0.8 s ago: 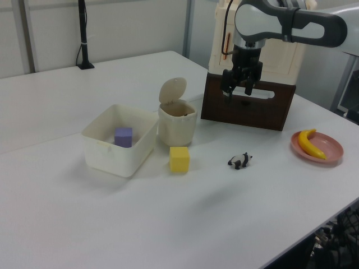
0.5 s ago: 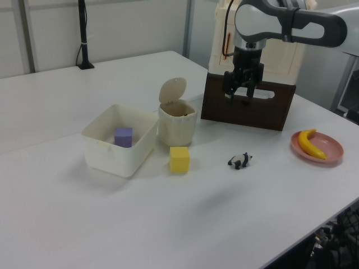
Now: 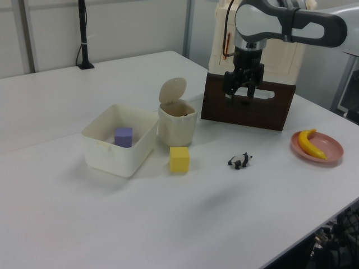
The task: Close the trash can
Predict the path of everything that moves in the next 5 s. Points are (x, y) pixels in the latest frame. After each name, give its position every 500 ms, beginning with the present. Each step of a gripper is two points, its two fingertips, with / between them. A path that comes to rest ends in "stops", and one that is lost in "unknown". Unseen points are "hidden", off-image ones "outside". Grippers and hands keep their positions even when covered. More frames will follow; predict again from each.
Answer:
small white trash can with lid: (177, 114) (177, 114) (177, 114) (177, 114) (177, 114) (177, 114) (177, 114) (177, 114) (177, 115) (177, 119) (177, 123)
gripper: (250, 97)/(231, 104) (250, 97)/(231, 104) (248, 99)/(232, 106) (238, 109)/(237, 109) (232, 103)/(232, 103) (205, 88)/(205, 88) (186, 66)/(186, 66) (171, 68)/(171, 68) (172, 71)/(172, 71) (177, 90)/(177, 91) (179, 108)/(179, 108)

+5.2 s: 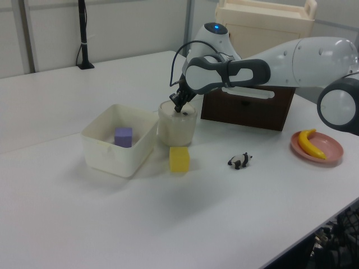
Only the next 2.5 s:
gripper: (178, 110)/(178, 110) (189, 109)/(189, 109) (221, 98)/(221, 98) (234, 97)/(229, 100) (241, 92)/(221, 100) (232, 95)/(212, 104)

